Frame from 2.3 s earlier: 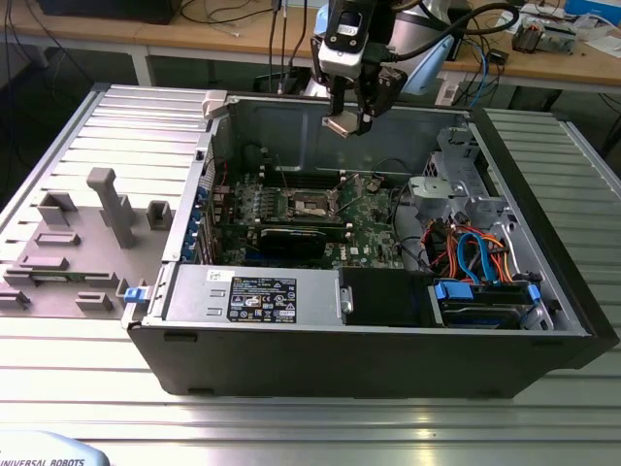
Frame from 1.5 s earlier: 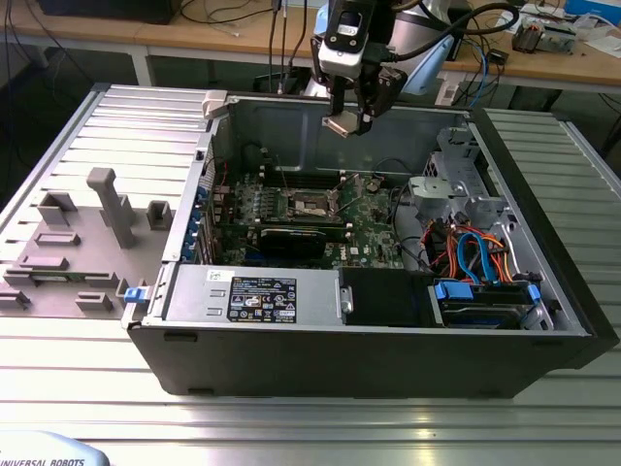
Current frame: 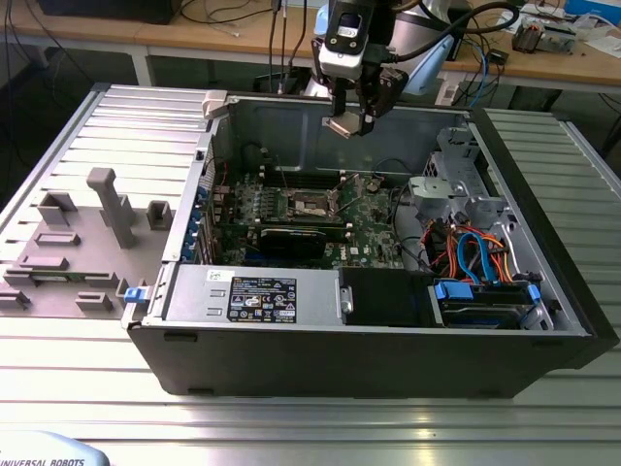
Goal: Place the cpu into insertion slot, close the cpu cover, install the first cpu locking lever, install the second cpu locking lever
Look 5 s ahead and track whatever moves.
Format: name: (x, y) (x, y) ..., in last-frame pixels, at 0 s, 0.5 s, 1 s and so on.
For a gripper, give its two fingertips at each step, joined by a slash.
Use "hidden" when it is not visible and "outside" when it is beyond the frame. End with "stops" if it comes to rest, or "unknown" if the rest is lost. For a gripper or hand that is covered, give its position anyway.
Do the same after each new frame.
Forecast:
silver cpu chip: (345, 124) (345, 124) (345, 125) (344, 125) (344, 125) (343, 125) (340, 127) (338, 130) (336, 135) (334, 140) (331, 143)
gripper: (361, 133)/(339, 118) (361, 133)/(339, 118) (361, 134)/(339, 119) (360, 134)/(340, 119) (360, 134)/(340, 119) (360, 134)/(339, 119) (354, 136)/(334, 121) (353, 141)/(336, 125) (352, 148)/(336, 131) (350, 151)/(336, 134) (346, 154)/(333, 136)

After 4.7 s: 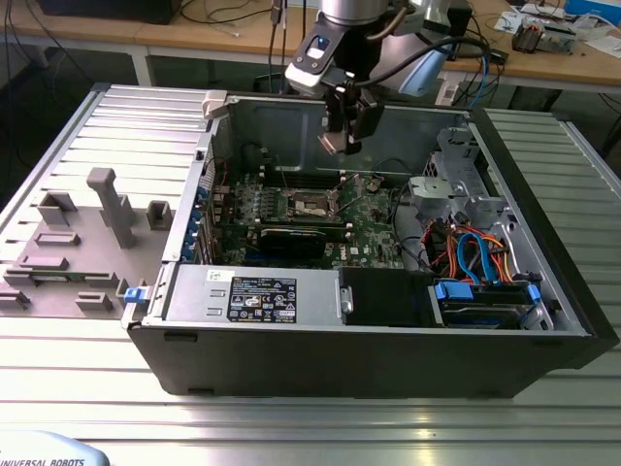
silver cpu chip: (333, 142) (330, 143) (328, 145) (326, 145) (326, 146) (326, 146) (326, 146) (326, 148) (325, 150) (325, 153) (324, 155)
gripper: (349, 153)/(335, 135) (346, 154)/(333, 136) (342, 156)/(331, 138) (340, 157)/(330, 139) (340, 157)/(329, 139) (340, 157)/(329, 139) (340, 157)/(329, 139) (339, 160)/(329, 142) (338, 162)/(329, 143) (336, 166)/(329, 147) (336, 168)/(329, 149)

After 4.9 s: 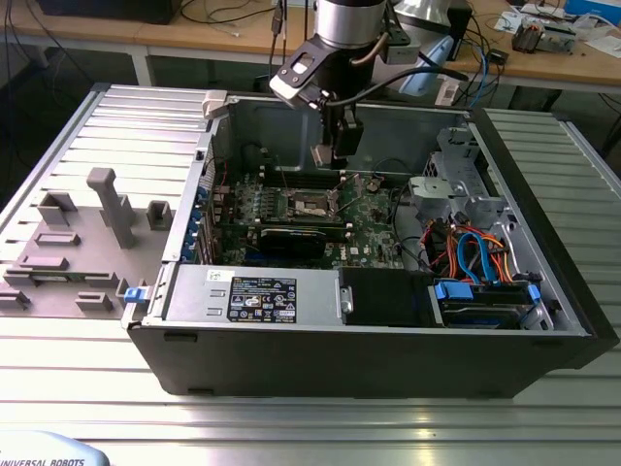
silver cpu chip: (324, 155) (324, 155) (325, 156) (326, 157) (327, 159) (328, 161) (328, 164) (327, 169) stops
gripper: (336, 167)/(329, 149) (336, 168)/(329, 149) (336, 168)/(329, 149) (336, 169)/(329, 150) (334, 172)/(329, 153) (336, 174)/(332, 155) (338, 176)/(334, 157) (336, 181)/(334, 162) (332, 184)/(330, 165) stops

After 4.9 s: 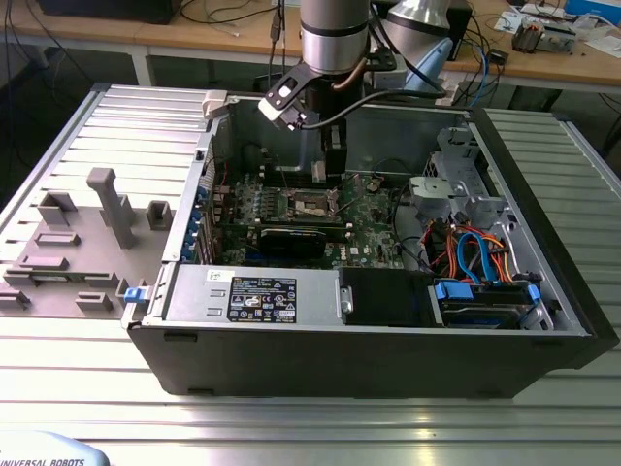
silver cpu chip: (324, 171) (321, 172) (318, 175) (317, 177) (314, 182) (313, 184) (312, 187) stops
gripper: (332, 184)/(330, 165) (329, 184)/(328, 165) (327, 186)/(325, 167) (325, 189)/(323, 170) (323, 194)/(322, 175) (320, 198)/(319, 179) (319, 201)/(318, 182) stops

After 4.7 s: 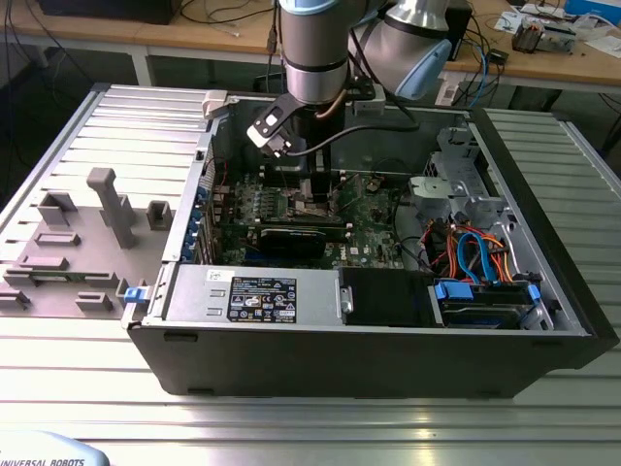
silver cpu chip: (311, 188) (310, 191) (309, 193) (308, 196) stops
gripper: (319, 201)/(317, 183) (318, 204)/(317, 185) (316, 205)/(314, 187) (314, 210)/(313, 192) (313, 212)/(312, 194) stops

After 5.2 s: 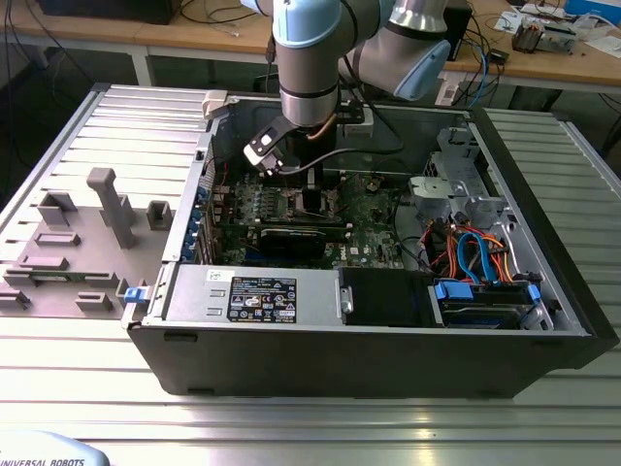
gripper: (312, 216)/(312, 198) (312, 217)/(312, 198) (312, 218)/(312, 195) (312, 215)/(312, 192) (312, 211)/(312, 188) (311, 204)/(311, 194) (311, 200)/(311, 197) stops

